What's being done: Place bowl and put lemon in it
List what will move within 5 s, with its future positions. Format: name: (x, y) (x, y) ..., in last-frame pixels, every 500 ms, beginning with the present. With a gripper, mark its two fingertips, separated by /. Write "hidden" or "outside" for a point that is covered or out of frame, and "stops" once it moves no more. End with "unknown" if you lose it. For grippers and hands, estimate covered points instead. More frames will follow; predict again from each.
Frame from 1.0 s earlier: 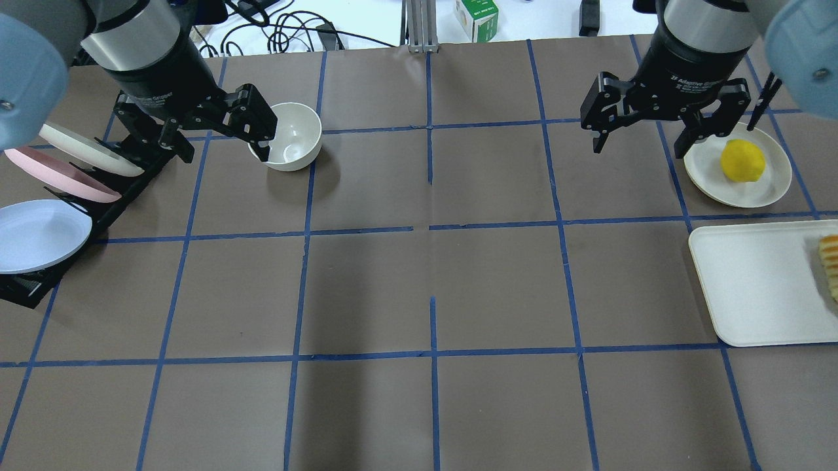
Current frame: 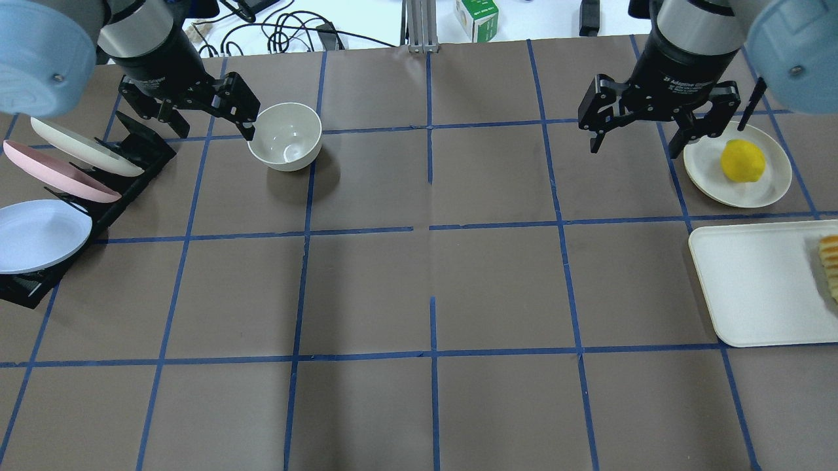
white bowl: (285, 136) (285, 136) (285, 136) (285, 136) (285, 137) (284, 141) (286, 139) (318, 137) (364, 151) (406, 180) (422, 198)
yellow lemon: (742, 161) (742, 161) (742, 161) (742, 161) (742, 161) (742, 161) (749, 162) (751, 153) (726, 142) (679, 136) (621, 137)
robot's left gripper: (191, 133)/(250, 135) (203, 119)/(250, 119) (220, 132)/(262, 132) (233, 146)/(272, 145) (250, 152)/(269, 151) (259, 150)/(259, 150) (257, 145)/(257, 145) (271, 143)/(271, 143) (360, 166)/(360, 166) (385, 200)/(385, 200) (387, 203)/(392, 202)
robot's right gripper: (595, 147)/(667, 152) (630, 127)/(697, 133) (688, 126)/(748, 124) (741, 142)/(793, 136) (742, 152)/(788, 147) (726, 158)/(769, 155) (722, 161)/(762, 157) (732, 155)/(761, 152) (701, 137)/(734, 136) (656, 133)/(692, 133) (597, 138)/(634, 141)

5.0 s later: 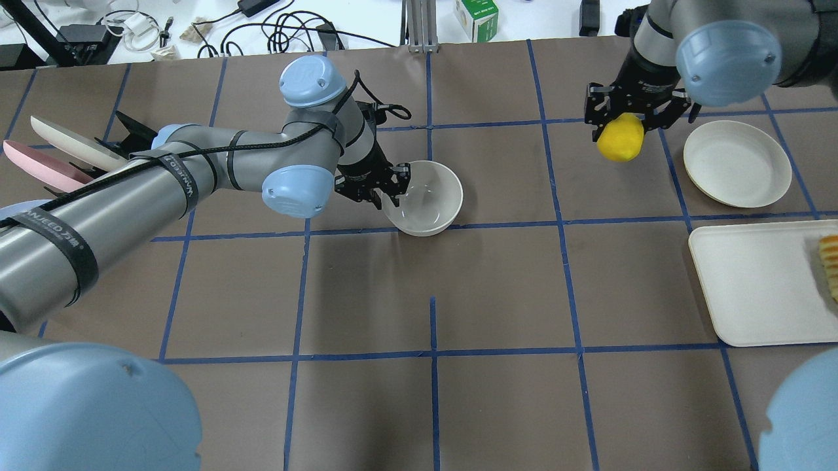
yellow lemon: (621, 137) (558, 149) (500, 162) (443, 187) (423, 201) (420, 211) stops
robot's left gripper: (387, 203)/(392, 202) (341, 161)/(385, 154) (259, 115)/(315, 116) (226, 128)/(287, 131) (213, 145)/(276, 149) (200, 141)/(265, 145) (199, 138)/(264, 141) stops
robot's right gripper: (597, 138)/(634, 141) (538, 148)/(574, 153) (480, 161)/(515, 165) (422, 182)/(454, 185) (404, 202)/(435, 203) (407, 209)/(437, 210) (408, 211)/(438, 213) (405, 207)/(442, 209) (424, 176)/(473, 181) (501, 156)/(561, 161) (573, 158)/(641, 159)

